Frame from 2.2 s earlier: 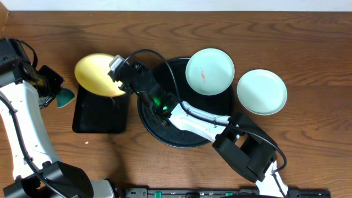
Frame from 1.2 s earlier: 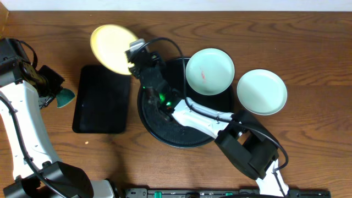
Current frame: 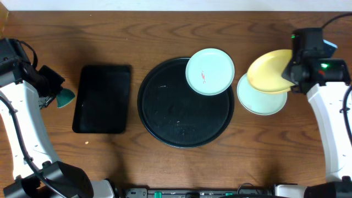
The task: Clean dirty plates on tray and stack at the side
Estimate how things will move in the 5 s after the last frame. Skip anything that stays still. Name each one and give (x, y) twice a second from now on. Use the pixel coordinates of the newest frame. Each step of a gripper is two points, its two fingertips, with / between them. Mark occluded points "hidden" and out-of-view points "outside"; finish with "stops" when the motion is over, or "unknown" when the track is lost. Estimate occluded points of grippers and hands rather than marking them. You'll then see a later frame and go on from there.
yellow plate: (273, 71) (265, 88) (262, 91) stops
mint green plate: (210, 71) (210, 71) (210, 71) (210, 71) (210, 72) (205, 77) (191, 88) (183, 95) stops
green and yellow sponge: (62, 94) (62, 94) (73, 91) (87, 87) (97, 85) (101, 87) (108, 87) (139, 89) (156, 95) (173, 101) (174, 103)
robot's left gripper: (56, 91)/(57, 90) (56, 91)/(57, 90) (56, 91)/(57, 90) (72, 83)/(73, 82) (95, 79)/(96, 78) (97, 82)/(98, 81) (100, 81)/(102, 81) (141, 82)/(142, 82) (162, 88)/(163, 88) (172, 98)/(173, 98) (180, 93)/(181, 93)
robot's right gripper: (305, 75)/(305, 75) (292, 91)/(292, 91) (276, 92)/(287, 97) (250, 60)/(262, 61) (229, 65)/(237, 64) (230, 67)/(230, 67) (208, 82)/(208, 82) (205, 95)/(205, 95) stops

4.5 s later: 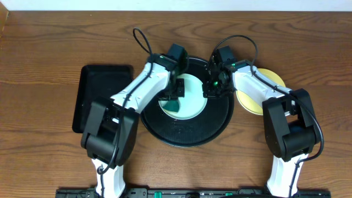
mint green plate: (183, 96) (183, 97) (183, 98) (182, 98) (182, 98) (182, 98) (182, 98) (181, 98) (181, 101) (180, 101) (170, 95)
green and yellow sponge: (173, 101) (174, 103) (174, 105) (182, 100) (183, 107) (176, 98) (180, 109) (173, 95) (172, 95) (150, 78) (99, 71)
robot's left gripper: (172, 98)/(173, 98) (180, 93)/(181, 93) (174, 102)/(175, 102) (178, 96)/(179, 96) (184, 103)/(185, 103) (173, 94)/(174, 94) (182, 106)/(183, 106) (170, 90)/(171, 90) (169, 105)/(171, 105) (150, 62)/(152, 61) (80, 69)/(82, 68)

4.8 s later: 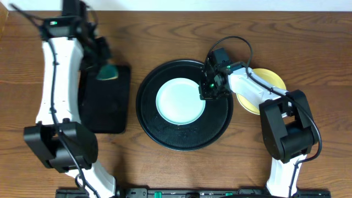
mint green plate: (180, 101) (154, 85) (128, 69) (111, 59) (101, 53) (101, 48) (109, 60) (163, 53) (211, 73) (233, 83) (249, 88)
green and yellow sponge: (106, 68) (89, 75) (72, 81) (65, 84) (65, 84) (65, 84) (66, 84) (82, 78) (117, 72) (133, 73) (143, 77)
robot's left gripper: (100, 64)/(102, 64) (61, 78)/(62, 77) (60, 80)/(62, 79) (61, 80)/(62, 79) (61, 80)/(62, 79) (61, 80)/(62, 79) (61, 80)/(63, 79) (77, 73)/(78, 72) (116, 67)/(117, 66) (146, 70)/(148, 70) (150, 73)/(151, 73)
robot's right gripper: (202, 97)/(202, 97) (195, 82)/(195, 82) (158, 52)/(158, 52) (131, 54)/(131, 54) (125, 40)/(125, 40) (125, 35)/(125, 35) (132, 48)/(132, 48) (189, 44)/(189, 44) (239, 73)/(239, 73) (287, 83)/(287, 83) (285, 97)/(286, 97)

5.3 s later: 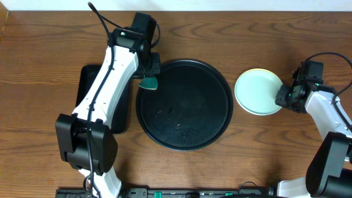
green and yellow sponge: (149, 79) (109, 83) (109, 97) (113, 98) stops
robot's left gripper: (146, 73)/(147, 73) (107, 78)/(108, 77) (107, 93)/(110, 92) (101, 93)/(115, 90) (88, 76)/(109, 71) stops
robot's right gripper: (279, 99)/(289, 103) (277, 86)/(295, 92) (269, 81)/(288, 86) (265, 82)/(284, 86) (276, 70)/(305, 75) (279, 86)/(313, 90) (284, 72)/(322, 73) (267, 106)/(299, 105) (261, 113)/(291, 111) stops

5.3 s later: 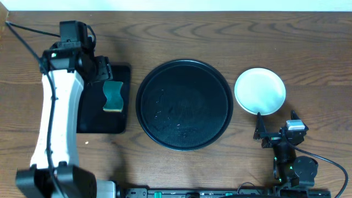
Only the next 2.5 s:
robot's left gripper: (85, 77)/(107, 72) (79, 66)/(103, 60) (84, 99)/(107, 94) (89, 110)/(111, 106) (96, 114)/(118, 111) (96, 114)/(118, 111)

